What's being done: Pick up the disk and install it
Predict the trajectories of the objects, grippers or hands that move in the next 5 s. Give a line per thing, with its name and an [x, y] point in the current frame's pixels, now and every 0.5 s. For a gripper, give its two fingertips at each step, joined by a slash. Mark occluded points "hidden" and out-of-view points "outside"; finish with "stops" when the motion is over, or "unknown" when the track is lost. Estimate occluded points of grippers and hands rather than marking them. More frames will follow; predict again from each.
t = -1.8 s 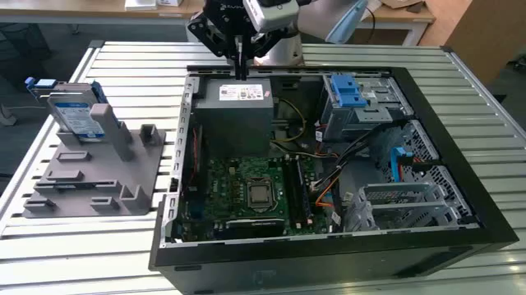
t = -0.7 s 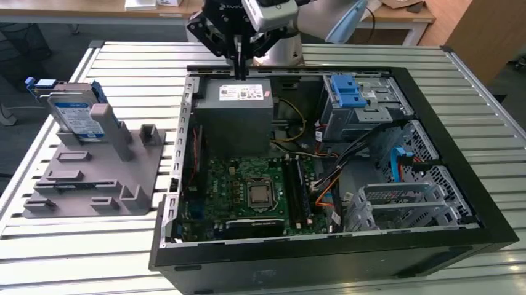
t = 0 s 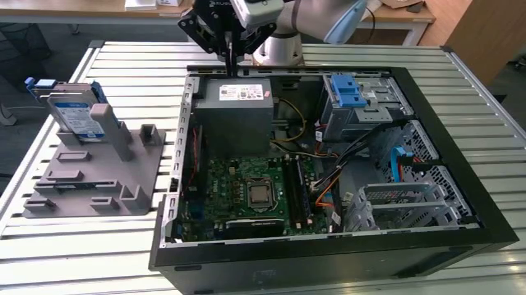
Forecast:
gripper: [235, 75]/[232, 75] [231, 75]/[228, 75] [227, 75]/[224, 75] [222, 75]/[218, 75] [215, 76]/[212, 76] [207, 75]/[203, 75] [204, 73]/[200, 73] [200, 72]/[196, 72] [194, 72]/[190, 72] [183, 72]/[182, 72] [175, 72]/[174, 72]

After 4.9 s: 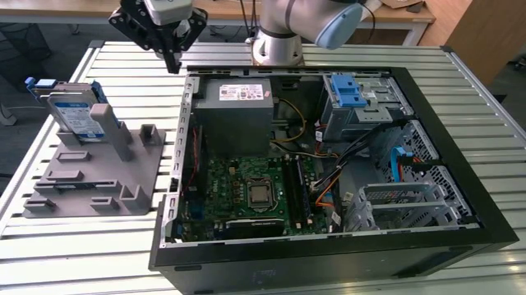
gripper: [176, 72]/[176, 72] [168, 70]/[167, 70] [156, 69]/[155, 69] [143, 69]/[143, 69] [131, 69]/[131, 69] [124, 68]/[123, 68] [117, 68]/[116, 68] [107, 68]/[107, 68] [96, 69]/[96, 69] [84, 70]/[84, 70] [71, 71]/[70, 71]

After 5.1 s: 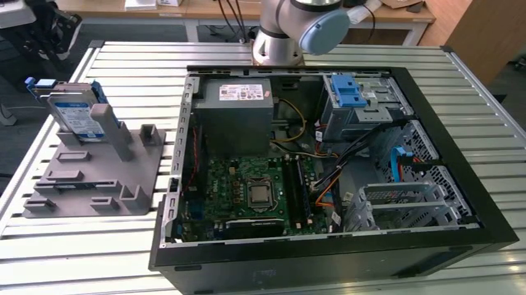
gripper: [68, 72]/[67, 72] [56, 72]/[56, 72] [49, 73]/[48, 73] stops

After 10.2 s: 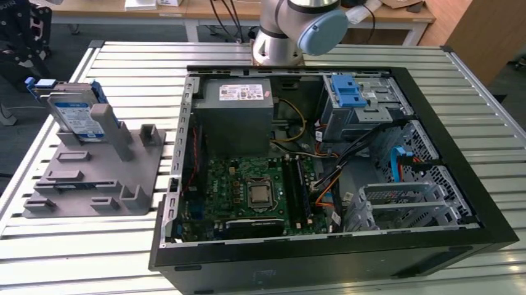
gripper: [44, 76]/[44, 76] [43, 76]/[43, 77] [43, 77]/[43, 77] [43, 77]/[43, 77] [42, 77]/[42, 77] [45, 75]/[40, 80] [49, 74]/[38, 85] [51, 73]/[37, 90] [51, 76]/[38, 92] [50, 78]/[38, 94] [53, 82]/[40, 98]

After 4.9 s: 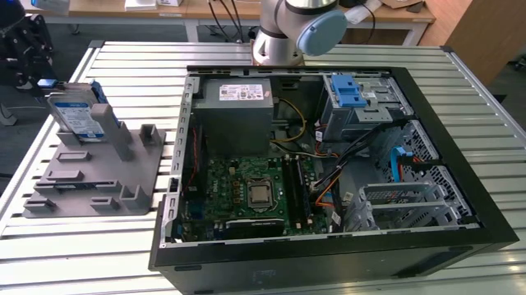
gripper: [52, 81]/[40, 97] [55, 85]/[43, 101] [57, 85]/[45, 101] [58, 88]/[47, 104] [59, 91]/[49, 104] [60, 93]/[50, 106] [60, 95]/[51, 107] stops

